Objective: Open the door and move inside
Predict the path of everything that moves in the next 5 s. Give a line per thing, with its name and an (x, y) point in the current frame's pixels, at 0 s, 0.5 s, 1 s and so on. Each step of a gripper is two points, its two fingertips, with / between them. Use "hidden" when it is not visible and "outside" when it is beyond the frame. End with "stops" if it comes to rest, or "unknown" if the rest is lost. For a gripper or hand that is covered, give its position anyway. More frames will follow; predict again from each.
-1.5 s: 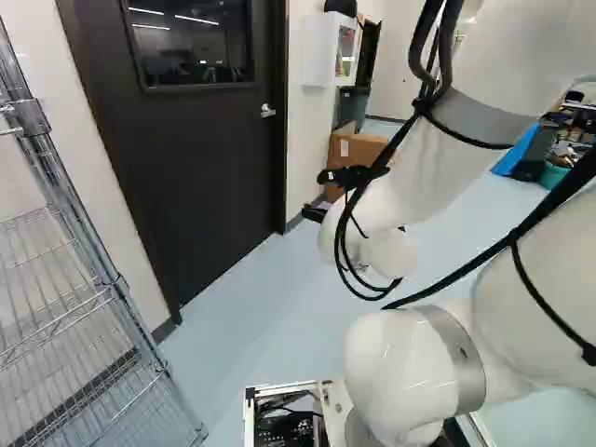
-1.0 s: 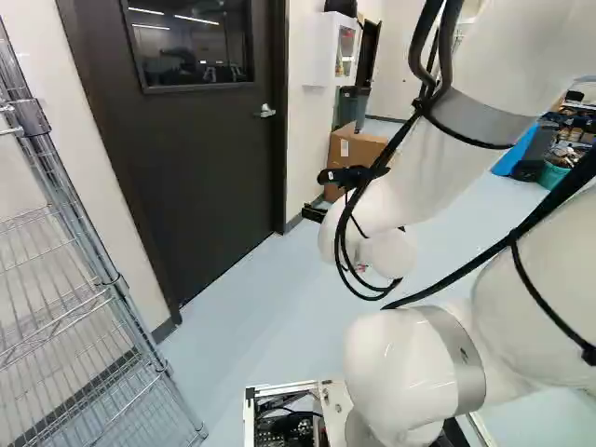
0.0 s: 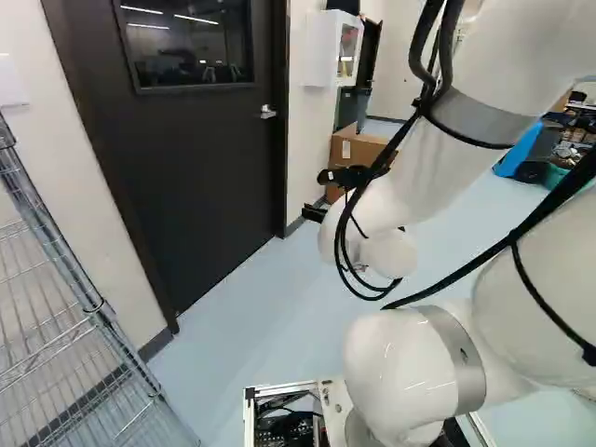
dark door with window and lever handle: (189, 126) (188, 130) (186, 135) (184, 140) (179, 150) (159, 170) stops
robot's right gripper: (308, 202)/(349, 201) (308, 202)/(349, 201) (308, 202)/(349, 201) (308, 202)/(349, 201) (308, 202)/(349, 201) (308, 202)/(349, 201) (308, 202)/(349, 201) (308, 196)/(348, 194) (308, 181)/(348, 179) (304, 170)/(342, 164) (300, 160)/(337, 149)

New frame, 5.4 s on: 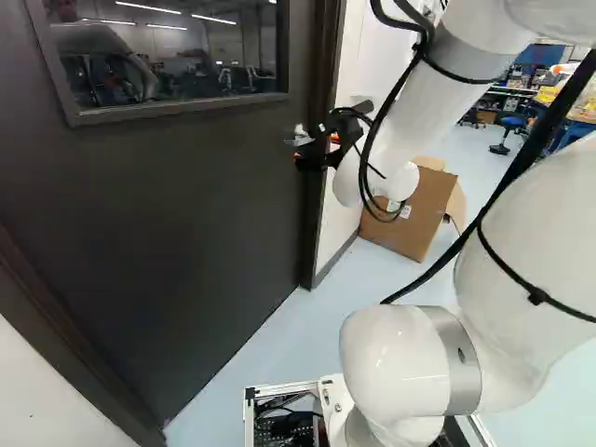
robot's right gripper: (294, 152)/(328, 136) (283, 146)/(312, 123) (274, 146)/(299, 119) (272, 143)/(300, 123) (270, 136)/(301, 127) (269, 133)/(300, 126) (268, 137)/(297, 131) (270, 140)/(297, 136) (270, 150)/(296, 146) (265, 164)/(291, 160) (269, 172)/(295, 169)

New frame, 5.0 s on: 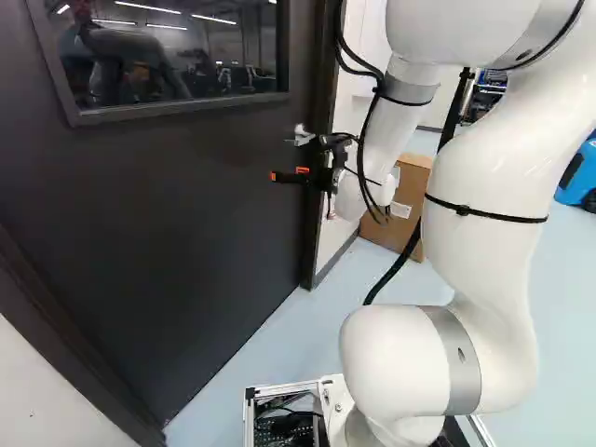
robot's right gripper: (269, 172)/(295, 169) (269, 170)/(296, 166) (271, 160)/(300, 156) (275, 147)/(304, 143) (278, 131)/(307, 127) (277, 124)/(305, 119) (275, 126)/(302, 121) (275, 137)/(301, 132) (276, 146)/(301, 142) (285, 154)/(309, 152) (285, 157)/(309, 155)

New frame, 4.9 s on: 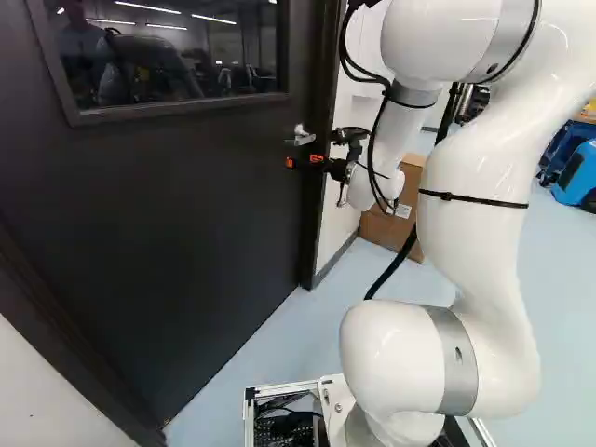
robot's right gripper: (285, 158)/(309, 156) (286, 153)/(312, 151) (286, 142)/(312, 139) (279, 131)/(305, 126) (275, 119)/(300, 113) (272, 122)/(297, 115) (272, 125)/(297, 112) (272, 127)/(297, 113) (270, 137)/(295, 124) (271, 149)/(296, 137) (276, 157)/(300, 146)

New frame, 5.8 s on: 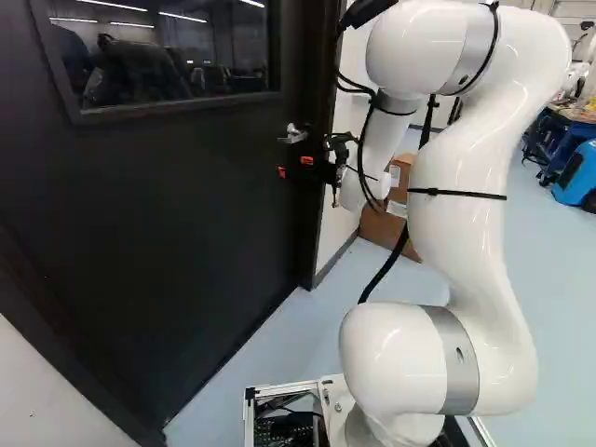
dark door with window and lever handle: (155, 173) (156, 173) (155, 173) (152, 172) (147, 171) (142, 170) stops
robot's right gripper: (277, 167)/(300, 158) (274, 164)/(296, 154) (266, 163)/(287, 152) (256, 162)/(277, 150) (245, 160)/(265, 147) (235, 158)/(253, 144) (231, 157)/(250, 143) (233, 157)/(253, 144) (241, 157)/(263, 147) (249, 159)/(274, 152) (261, 163)/(288, 159)

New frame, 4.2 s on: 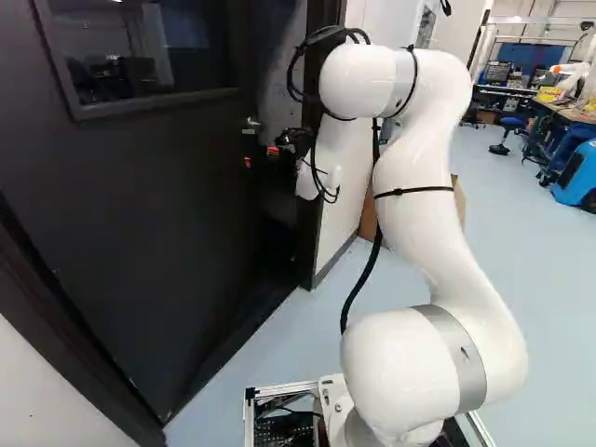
dark door with window and lever handle: (138, 170) (138, 170) (138, 170) (138, 170) (138, 170) (138, 170) (137, 170) (136, 171) (135, 173) (134, 180) (133, 187)
robot's right gripper: (244, 157)/(267, 148) (254, 160)/(280, 154) (265, 165)/(293, 162) (269, 171)/(299, 167) (273, 178)/(304, 167) (280, 184)/(312, 169) (279, 188)/(312, 172) stops

